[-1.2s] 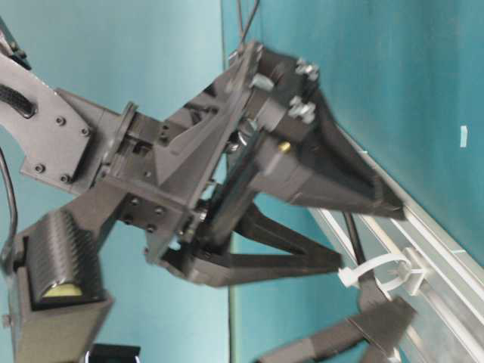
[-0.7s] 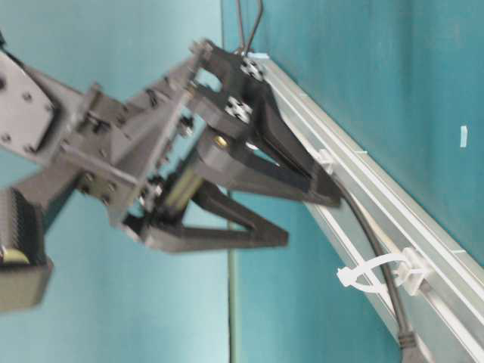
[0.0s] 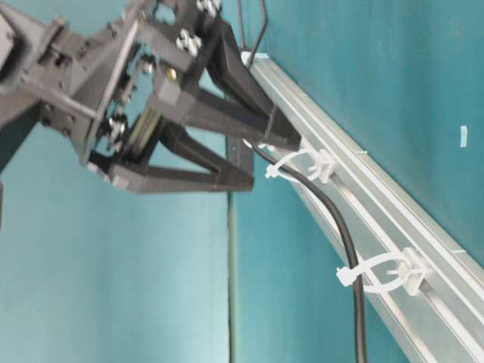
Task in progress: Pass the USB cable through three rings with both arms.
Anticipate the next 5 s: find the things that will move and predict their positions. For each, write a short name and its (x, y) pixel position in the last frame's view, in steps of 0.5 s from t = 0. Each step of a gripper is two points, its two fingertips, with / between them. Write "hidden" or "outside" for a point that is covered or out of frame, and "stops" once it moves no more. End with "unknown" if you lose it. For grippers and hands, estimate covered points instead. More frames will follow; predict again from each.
left gripper: (299, 144)/(253, 183) (295, 150)/(249, 185) (290, 158)/(244, 190) (280, 176)/(236, 201) (263, 187)/(222, 205) (242, 189)/(206, 203) (221, 192)/(189, 201) (137, 178)/(116, 187) (77, 168)/(64, 177) outside outside

